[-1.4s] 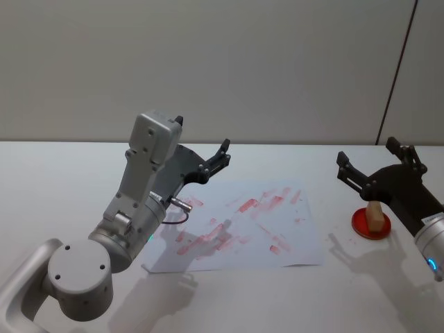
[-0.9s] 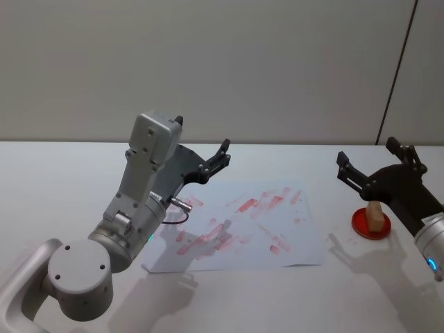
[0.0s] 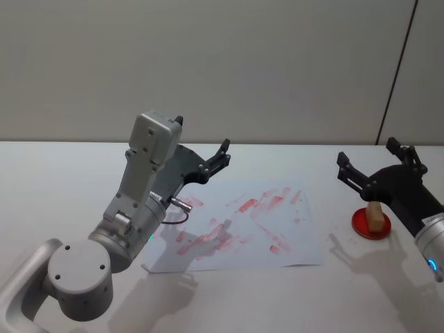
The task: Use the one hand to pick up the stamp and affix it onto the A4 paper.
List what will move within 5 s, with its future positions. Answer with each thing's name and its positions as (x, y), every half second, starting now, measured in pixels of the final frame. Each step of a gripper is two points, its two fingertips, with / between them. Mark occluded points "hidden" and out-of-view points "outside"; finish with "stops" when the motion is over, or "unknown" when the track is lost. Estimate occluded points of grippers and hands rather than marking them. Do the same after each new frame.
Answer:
wooden stamp: (375, 216) (375, 216) (375, 216) (375, 216) (374, 216) (371, 216) (361, 213) (346, 194) (332, 174) (290, 184) (266, 220)
round red ink pad: (371, 224) (371, 224) (371, 224) (371, 224) (371, 224) (368, 224) (362, 225) stops
robot's right gripper: (339, 160)/(385, 145) (369, 175)/(418, 164) (383, 197)/(432, 189) (357, 202)/(401, 195) (342, 211)/(383, 203) (343, 212)/(370, 207) (351, 212)/(360, 210) (347, 194)/(356, 192) (318, 169)/(327, 166) (276, 181)/(284, 176) (254, 219)/(261, 214)

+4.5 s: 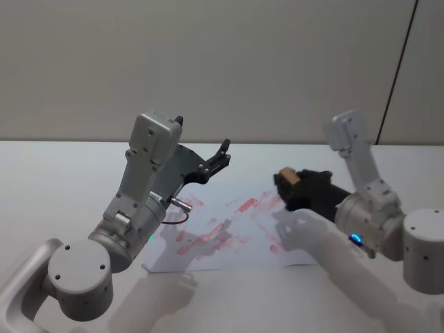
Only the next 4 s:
wooden stamp: (290, 184) (266, 220) (265, 219) (263, 218) (287, 212) (318, 204) (348, 196) (360, 204) (366, 214)
robot's right gripper: (276, 181)/(284, 176) (254, 219)/(261, 214) (253, 241)/(260, 236) (250, 232)/(257, 227) (271, 182)/(279, 178) (313, 182)/(322, 178) (339, 192)/(347, 188) (346, 203)/(354, 199) (350, 210)/(363, 205)

